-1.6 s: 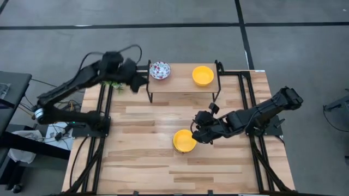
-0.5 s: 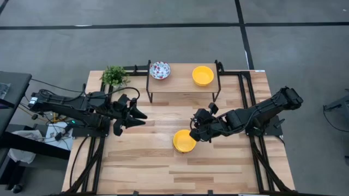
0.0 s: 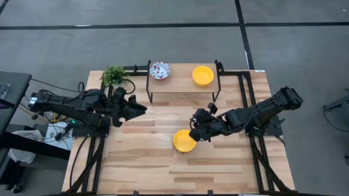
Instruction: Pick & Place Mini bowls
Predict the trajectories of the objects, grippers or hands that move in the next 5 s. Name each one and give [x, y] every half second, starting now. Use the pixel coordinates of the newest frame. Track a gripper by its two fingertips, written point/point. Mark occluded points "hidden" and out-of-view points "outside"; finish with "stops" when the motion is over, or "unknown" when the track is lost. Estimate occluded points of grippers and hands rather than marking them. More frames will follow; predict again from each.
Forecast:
robot's left gripper: [148, 110]/[146, 113] [148, 113]/[147, 118] [149, 115]/[147, 120] [149, 115]/[147, 120] [149, 115]/[147, 120] [146, 120]/[145, 125] stops
robot's right gripper: [190, 119]/[193, 115] [189, 127]/[190, 123] [196, 134]/[197, 131] [191, 133]/[192, 130] [191, 134]/[192, 131] [191, 136]/[192, 133] [191, 135]/[192, 132] [189, 135]/[191, 132] [191, 135]/[191, 134] [191, 135]/[191, 135] [188, 131]/[188, 131]

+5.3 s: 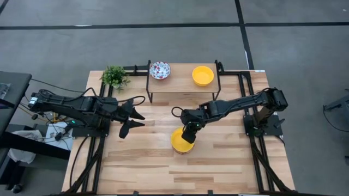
yellow mini bowl: [183, 139] [183, 130] [181, 123] [179, 123] [176, 125] [174, 126] [183, 110] [194, 91] [202, 75] stops
robot's left gripper: [145, 120]/[145, 125] [145, 120]/[145, 125] [145, 120]/[145, 125] [145, 120]/[145, 125] [149, 115]/[148, 120] stops
robot's right gripper: [187, 130]/[187, 130] [187, 120]/[187, 120] [185, 113]/[185, 113] [185, 113]/[185, 113] [177, 113]/[177, 113] [175, 114]/[175, 114] [185, 100]/[185, 100] [204, 82]/[204, 82] [211, 69]/[211, 69] stops

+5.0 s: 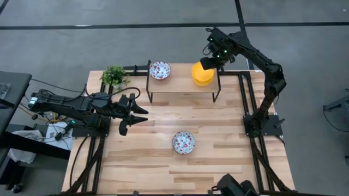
robot's right gripper: [211, 68]/[211, 68] [212, 69]/[212, 69] [211, 69]/[214, 68] [214, 65]/[217, 64] [226, 53]/[226, 53] [228, 58]/[228, 58] [227, 60]/[227, 60] [228, 60]/[228, 60] [228, 63]/[228, 63] [228, 57]/[228, 57] [223, 63]/[223, 62]

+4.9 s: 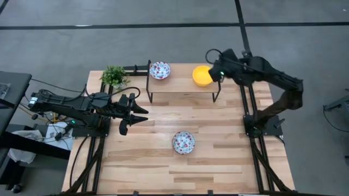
robot's left gripper: [149, 113]/[148, 119] [149, 118]/[147, 124] [152, 132]/[149, 137] [149, 148]/[145, 153] [144, 155]/[140, 161] [153, 137]/[151, 143] [165, 132]/[165, 137] [165, 135]/[165, 140] [153, 133]/[152, 138] stops
robot's right gripper: [224, 59]/[224, 59] [209, 96]/[209, 96] [191, 144]/[191, 144] [178, 174]/[178, 174] [184, 165]/[184, 165] [204, 143]/[204, 143] [211, 140]/[211, 140] [202, 136]/[202, 135] [189, 137]/[190, 133] stops

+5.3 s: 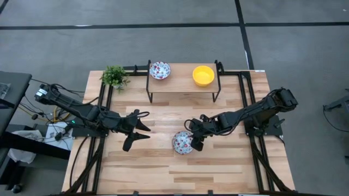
robot's left gripper: [151, 132]/[150, 137] [151, 131]/[150, 137] [151, 131]/[150, 137] [151, 131]/[150, 137] [151, 131]/[150, 137] [151, 131]/[150, 137] [152, 131]/[150, 137] [155, 132]/[153, 138] [167, 135]/[165, 140] [169, 141]/[167, 144] [173, 139]/[170, 143]
robot's right gripper: [190, 137]/[192, 133] [191, 137]/[193, 134] [190, 137]/[191, 134] [190, 136]/[191, 135] [189, 133]/[189, 133] [189, 133]/[189, 133] [188, 132]/[188, 132] stops

